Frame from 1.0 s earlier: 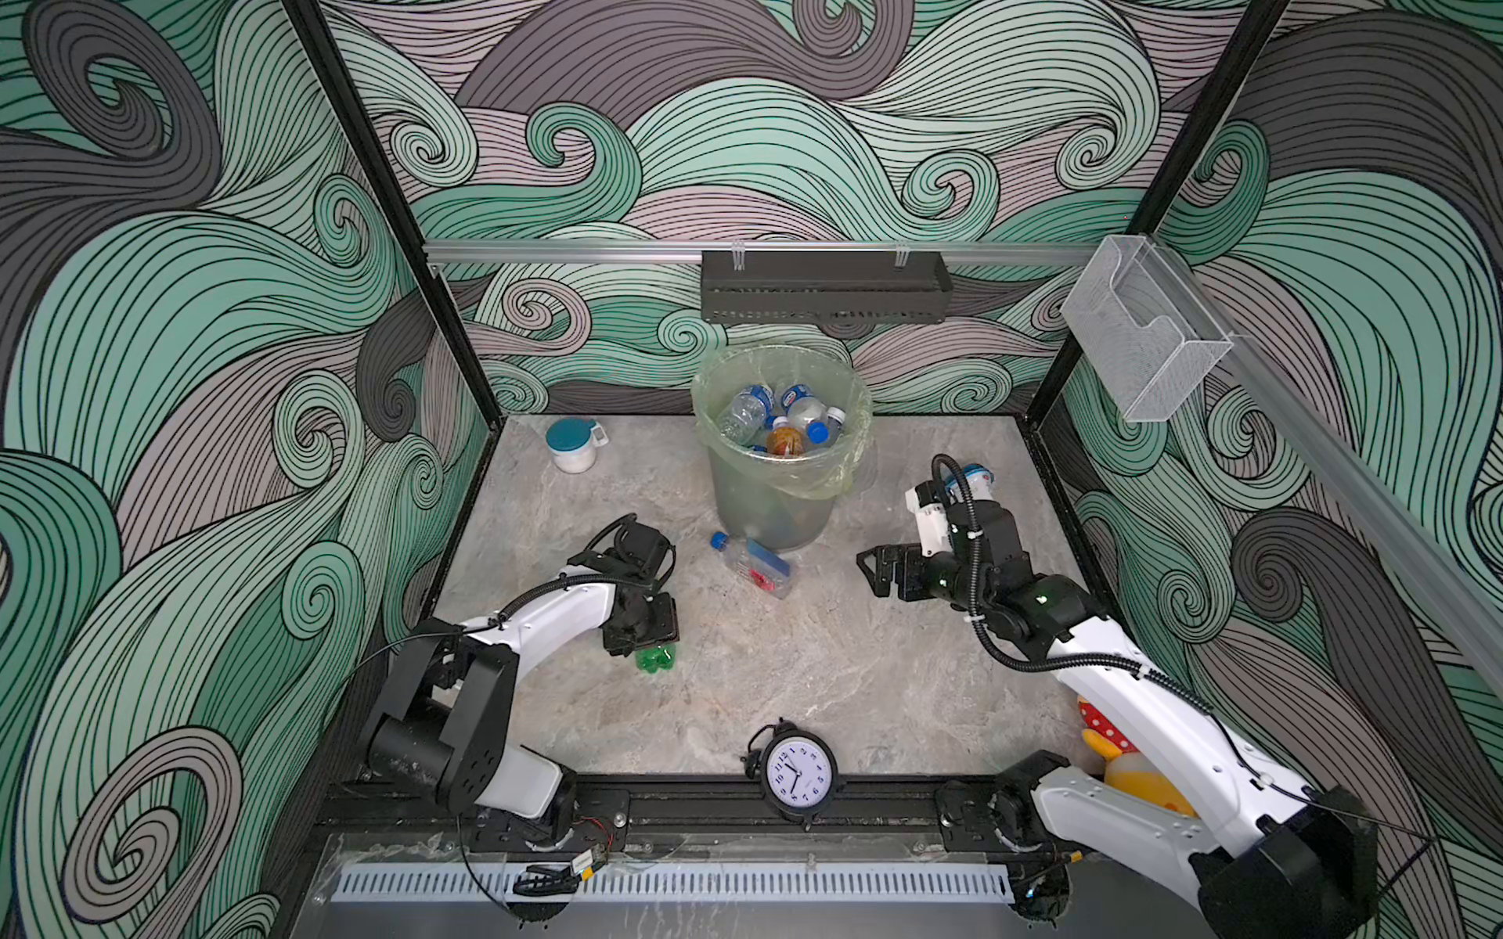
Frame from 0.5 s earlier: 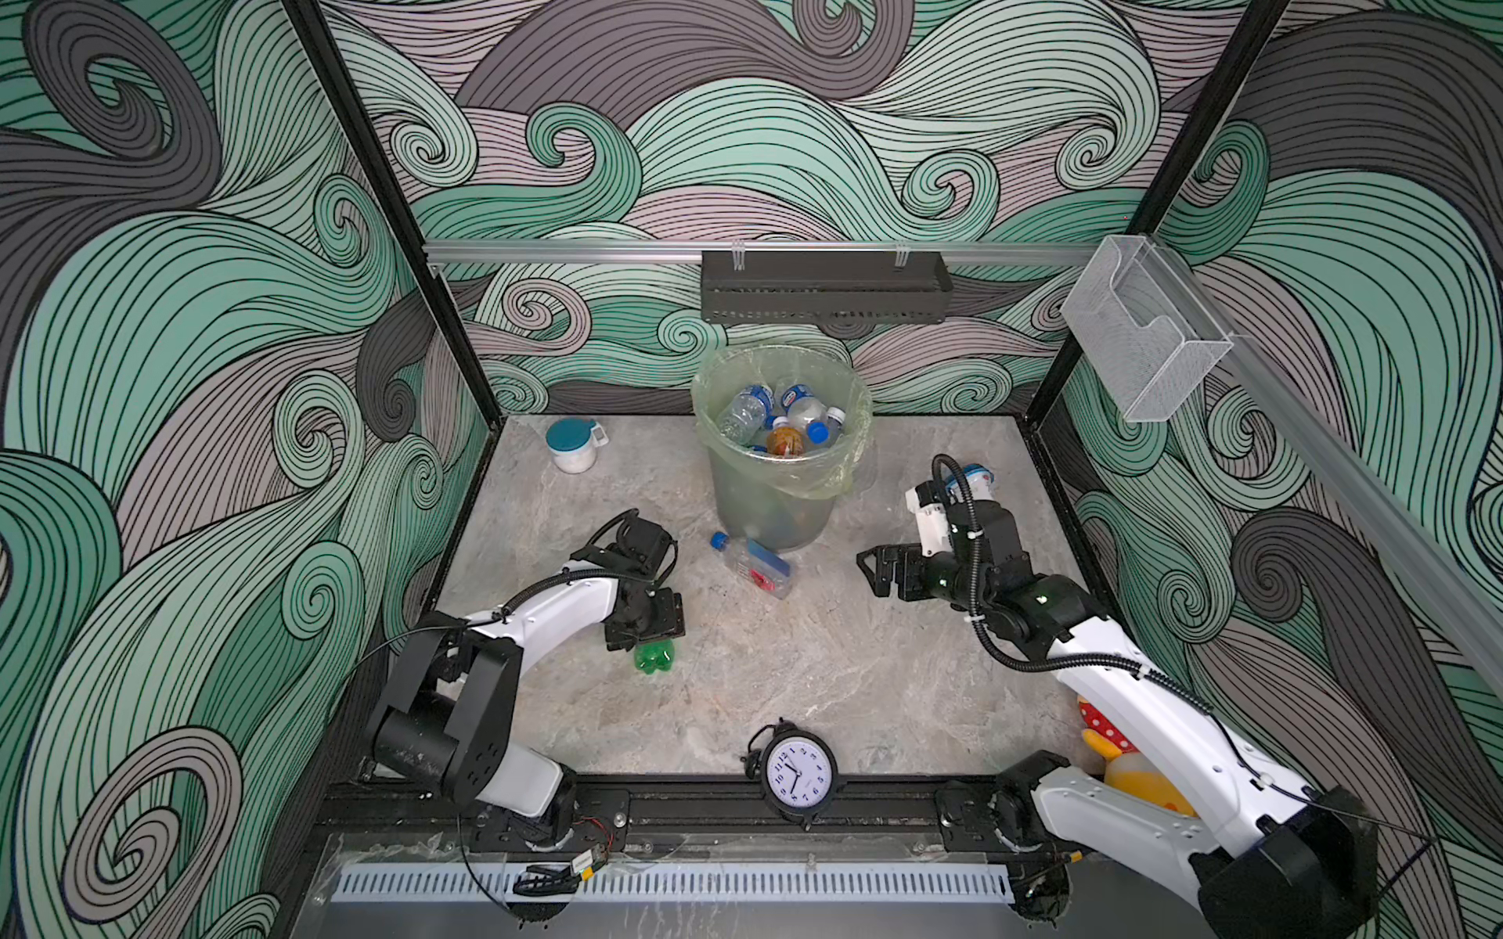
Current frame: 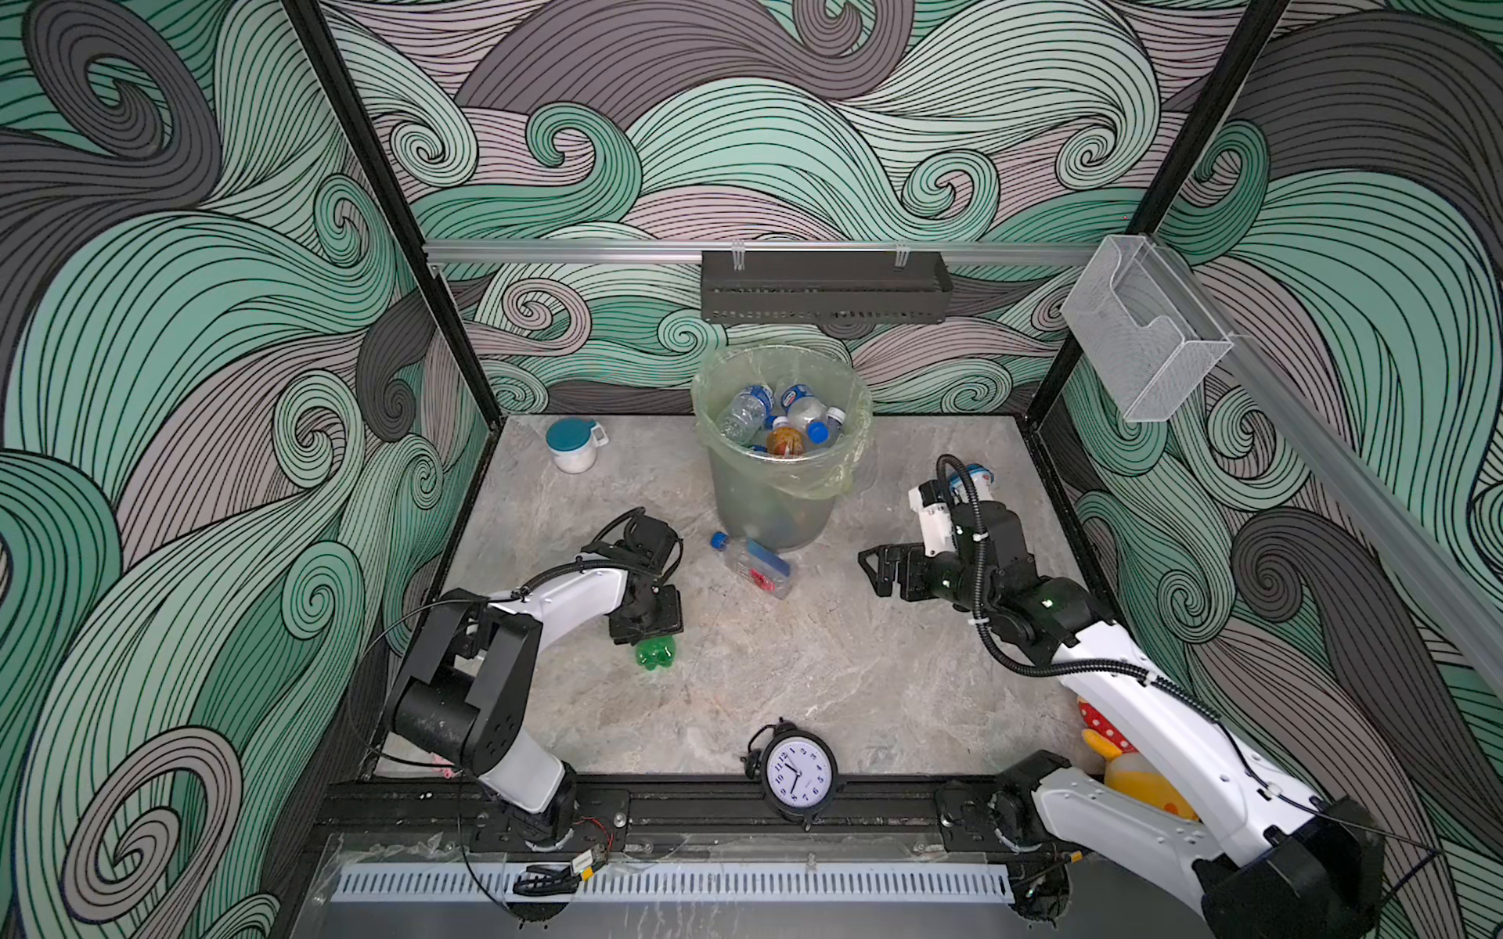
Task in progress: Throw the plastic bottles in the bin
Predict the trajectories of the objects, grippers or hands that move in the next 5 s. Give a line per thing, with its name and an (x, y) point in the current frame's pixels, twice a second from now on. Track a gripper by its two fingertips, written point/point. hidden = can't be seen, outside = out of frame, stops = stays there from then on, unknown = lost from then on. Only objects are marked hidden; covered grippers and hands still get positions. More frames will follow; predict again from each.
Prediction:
green plastic bottle: (650, 620) (635, 578) (615, 533) (706, 392) (770, 411) stops
clear bottle with blue cap: (754, 561) (754, 561) (754, 561) (754, 561) (754, 561) (754, 561) (754, 561) hidden hidden hidden (742, 606)
left gripper: (676, 627)/(625, 639) (660, 600)/(640, 585) (642, 572)/(644, 544) (725, 414)/(732, 385) (726, 460)/(733, 427) (658, 548)/(661, 509) (614, 609)/(614, 565) (615, 616)/(615, 570) stops
right gripper: (878, 594)/(860, 556) (878, 594)/(860, 556) (878, 594)/(860, 556) (884, 592)/(863, 554) (876, 603)/(853, 563) (811, 602)/(810, 568) (762, 598)/(780, 569) (745, 613)/(766, 583) (740, 623)/(761, 593) (733, 634)/(756, 602) (726, 644)/(751, 611)

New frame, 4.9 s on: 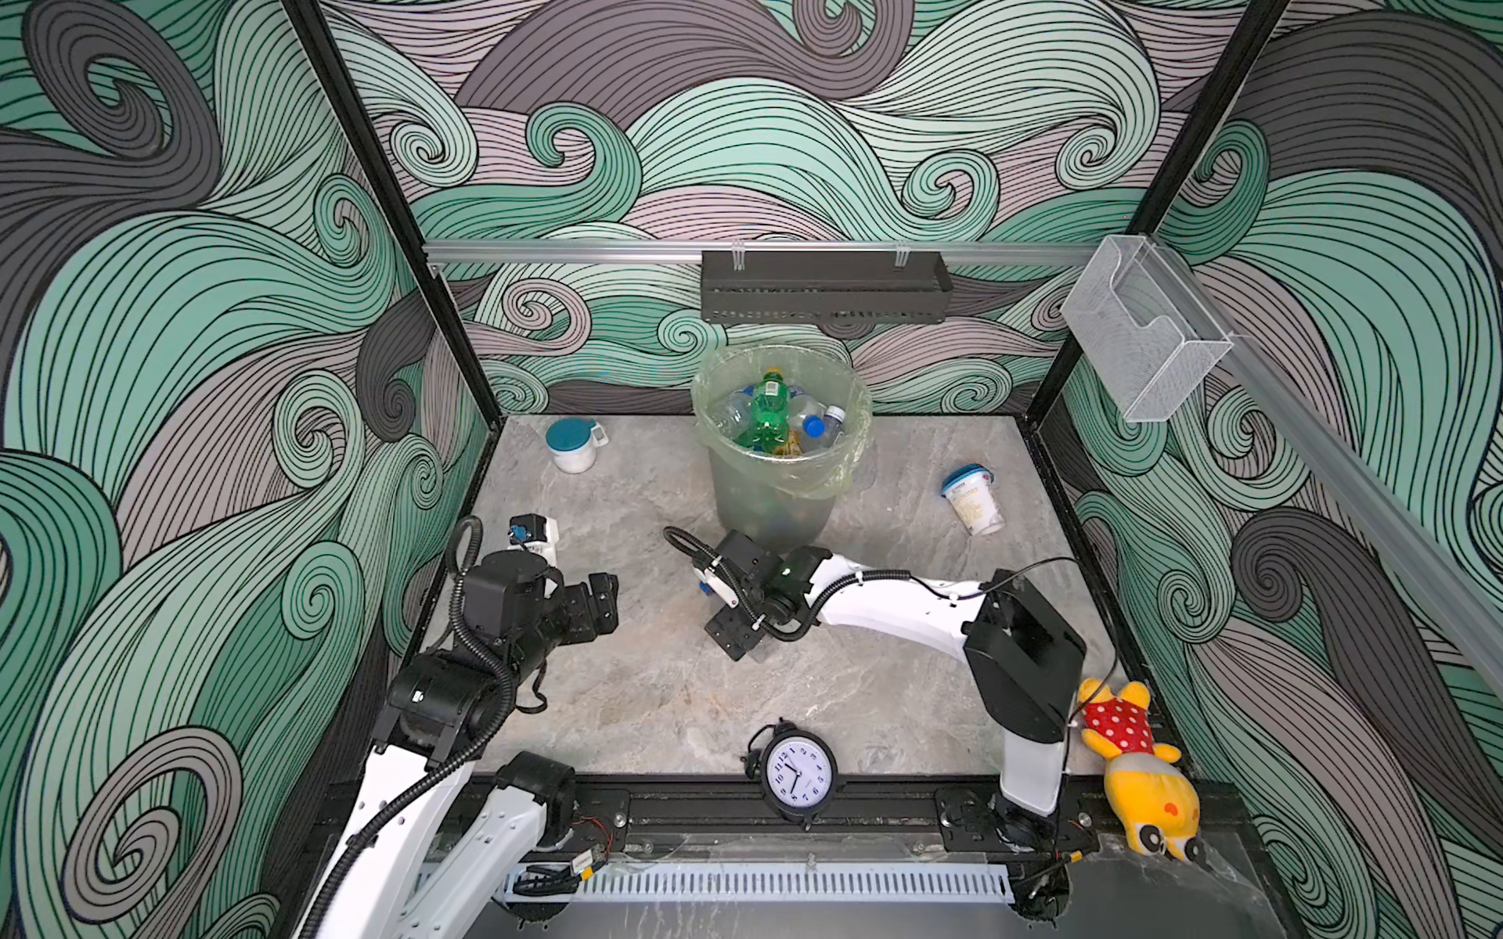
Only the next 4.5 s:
clear bottle with blue cap: (742, 606) hidden (742, 588) (771, 551) (844, 527) (884, 466) (843, 395) (836, 408) stops
left gripper: (615, 624)/(615, 580) (614, 630)/(614, 585) (617, 630)/(617, 585) (621, 624)/(621, 579) (623, 618)/(624, 572) (626, 613)/(629, 565) (629, 598)/(630, 551) (628, 577)/(623, 536) (620, 576)/(615, 540) (612, 575)/(607, 543)
right gripper: (726, 643)/(751, 610) (729, 643)/(752, 612) (740, 623)/(759, 595) (775, 593)/(795, 566) (847, 574)/(864, 547) (882, 509)/(898, 484) (862, 437)/(863, 405) (897, 480)/(878, 439) (917, 523)/(909, 486) (938, 565)/(941, 533)

